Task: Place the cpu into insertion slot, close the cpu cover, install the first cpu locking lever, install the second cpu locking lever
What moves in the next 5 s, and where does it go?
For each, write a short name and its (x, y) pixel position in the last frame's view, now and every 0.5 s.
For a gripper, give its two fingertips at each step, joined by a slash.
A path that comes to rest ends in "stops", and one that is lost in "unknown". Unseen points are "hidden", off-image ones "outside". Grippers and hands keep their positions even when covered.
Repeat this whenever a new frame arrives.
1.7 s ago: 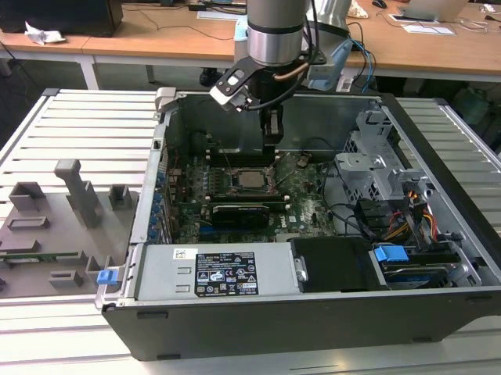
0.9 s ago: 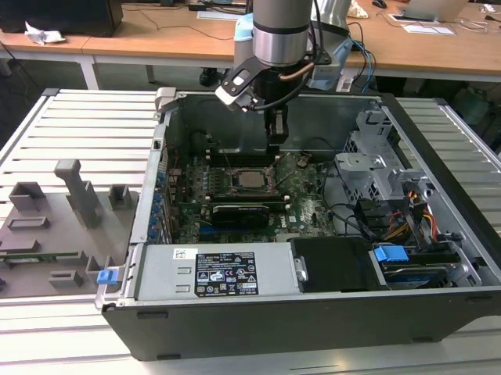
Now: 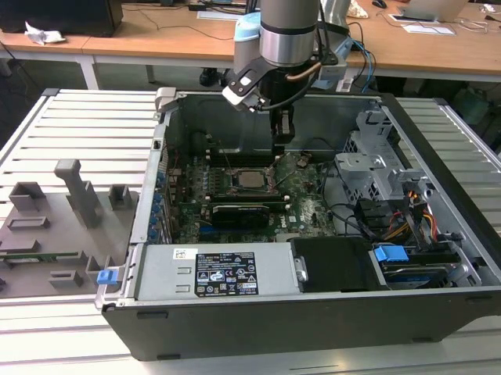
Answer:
gripper: (278, 154)/(278, 154) (281, 154)/(281, 154) (283, 154)/(283, 154) (285, 154)/(285, 154) (287, 154)/(286, 154) (289, 154)/(289, 154) (291, 154)/(290, 154) (292, 154)/(292, 154) stops

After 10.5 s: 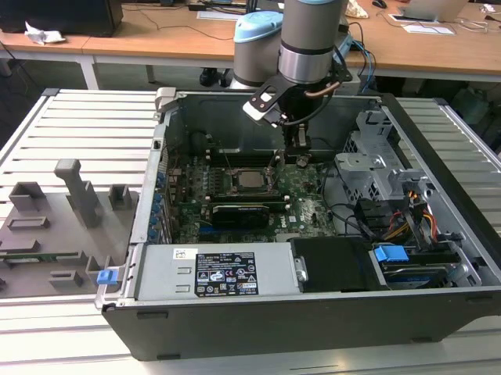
metal CPU socket cover: (276, 167) (275, 167) (275, 167) (274, 166) (273, 166) (273, 166) (272, 166) (272, 166) (271, 166) (262, 172) (252, 180)
gripper: (290, 163)/(290, 163) (289, 164)/(289, 163) (288, 164)/(288, 163) (287, 164)/(287, 163) (285, 164)/(285, 163) (284, 164)/(284, 163) (283, 164)/(283, 163) (282, 164)/(282, 163) (280, 164)/(280, 163) stops

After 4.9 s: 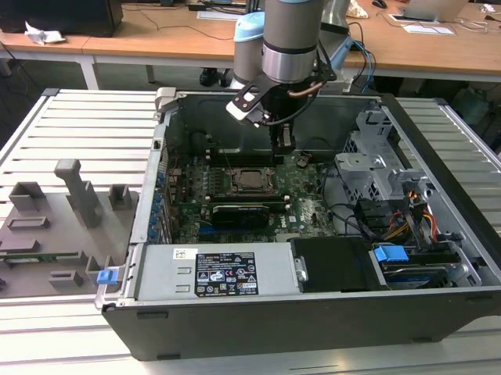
gripper: (277, 164)/(277, 163) (272, 164)/(272, 164) (268, 164)/(268, 164) (262, 164)/(262, 164) (256, 164)/(256, 164) (253, 165)/(253, 164) (250, 165)/(250, 165) (251, 158)/(251, 158) stops

